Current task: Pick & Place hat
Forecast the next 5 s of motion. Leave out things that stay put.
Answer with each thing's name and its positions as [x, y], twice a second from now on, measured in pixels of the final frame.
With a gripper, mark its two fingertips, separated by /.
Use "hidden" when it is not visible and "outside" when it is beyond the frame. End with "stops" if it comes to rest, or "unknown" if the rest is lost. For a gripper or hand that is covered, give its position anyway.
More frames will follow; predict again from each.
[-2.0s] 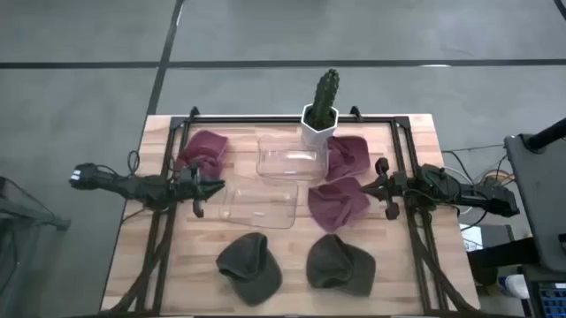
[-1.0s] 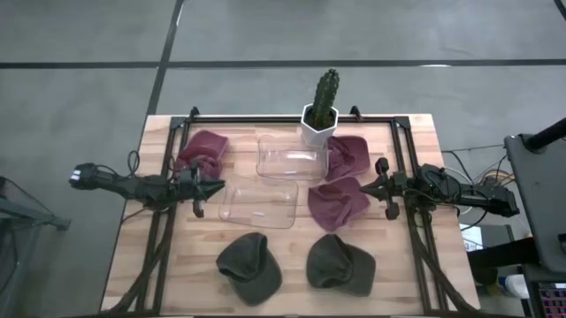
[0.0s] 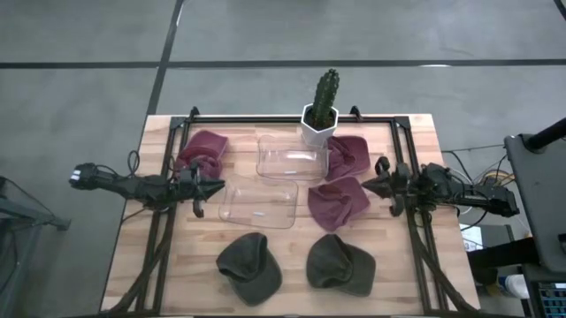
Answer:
maroon cap: [337, 202] [337, 202] [337, 202] [337, 202] [337, 202] [337, 202] [336, 202] [334, 210] [340, 202] [333, 167] [319, 148]
robot's left gripper: [224, 184]/[224, 186] [223, 182]/[224, 184] [223, 180]/[223, 180] [223, 180]/[222, 179] [222, 176]/[221, 175] [221, 175]/[221, 175] [221, 174]/[221, 174] [221, 174]/[221, 174] [221, 175]/[221, 174] [221, 174]/[221, 174] [218, 168]/[217, 168]
robot's right gripper: [362, 184]/[362, 184] [379, 151]/[379, 151] [349, 163]/[349, 164] [367, 204]/[374, 204] [367, 209]/[374, 210] [367, 209]/[373, 211] [361, 206]/[366, 208] [359, 201]/[359, 201] [365, 191]/[365, 191] [360, 158]/[360, 159] [347, 145]/[347, 145]

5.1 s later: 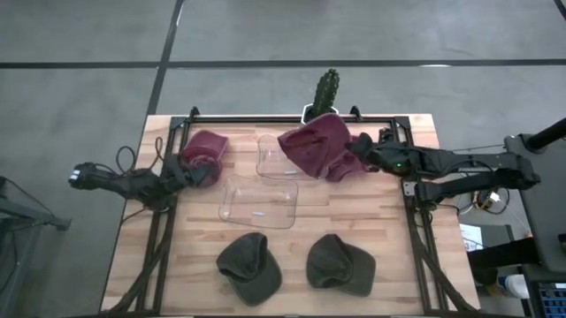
maroon cap: [316, 145] [299, 144] [290, 150] [289, 154] [291, 160] stops
robot's left gripper: [216, 165]/[215, 165] [205, 153]/[205, 154] [201, 150]/[201, 150] stops
robot's right gripper: [344, 144]/[344, 144] [323, 150]/[324, 150] [314, 156]/[314, 156] [309, 160]/[311, 164] [305, 156]/[312, 162] [321, 165]/[330, 168] [325, 166]/[334, 169] [336, 175]/[346, 177] [357, 176]/[368, 178] [358, 176]/[367, 182] [362, 171]/[368, 179]

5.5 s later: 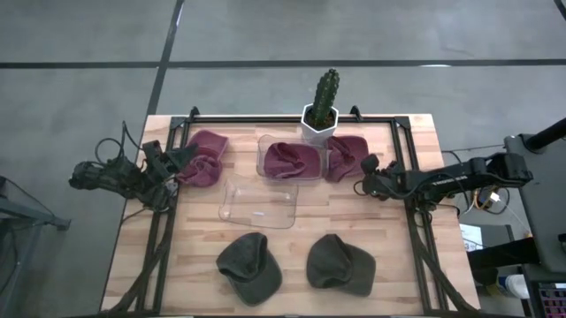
maroon cap: [347, 157] [347, 157] [346, 153] [345, 149] [344, 145] [338, 140] [326, 142] [304, 147] [278, 148] [271, 150] [277, 154]
robot's right gripper: [362, 166]/[367, 175] [363, 167]/[365, 171] [362, 165]/[362, 165] [368, 158]/[368, 158] [371, 143]/[371, 143] [365, 138]/[365, 138] [354, 140]/[354, 140] [336, 150]/[336, 150] [302, 157]/[302, 157] [296, 155]/[296, 155] [306, 156]/[307, 157]

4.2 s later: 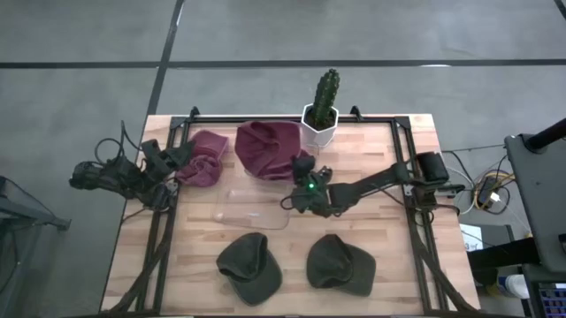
maroon cap: [268, 148] [274, 152] [280, 155] stops
robot's right gripper: [293, 156]/[293, 157] [303, 155]/[303, 155] [307, 155]/[308, 158] [302, 155]/[306, 159] [303, 157]/[308, 158] [297, 152]/[301, 154] stops

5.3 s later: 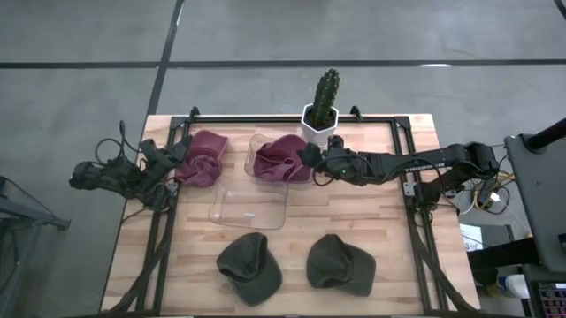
robot's left gripper: [194, 138]/[194, 138] [194, 137]/[193, 137] [206, 153]/[206, 153] [214, 171]/[214, 171] stops
robot's right gripper: [297, 151]/[301, 154] [297, 152]/[301, 154] [297, 151]/[301, 152] [286, 166]/[288, 167] [292, 177]/[295, 172] [296, 180]/[297, 172] [295, 175]/[294, 164] [298, 175]/[296, 166] [298, 162]/[298, 162] [297, 164]/[297, 163] [300, 170]/[301, 166]

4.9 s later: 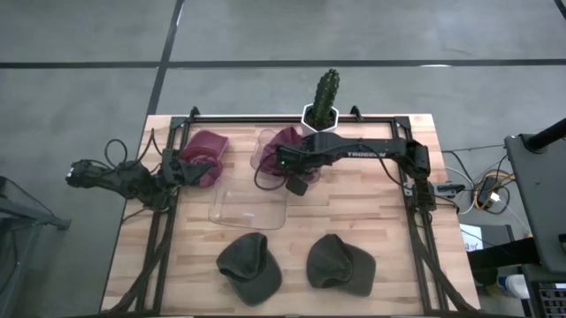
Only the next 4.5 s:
robot's left gripper: [214, 167]/[213, 167] [214, 167]/[213, 166] [214, 164]/[213, 164] [214, 161]/[213, 160] [212, 152]/[213, 152] [225, 142]/[230, 142] [225, 141]/[232, 141] [221, 136]/[229, 137] [222, 145]/[229, 147] [220, 148]/[226, 151]
robot's right gripper: [301, 169]/[301, 167] [291, 176]/[297, 167] [270, 170]/[277, 163] [267, 177]/[273, 171] [273, 190]/[277, 184] [284, 188]/[286, 184] [303, 167]/[305, 164] [307, 173]/[309, 170] stops

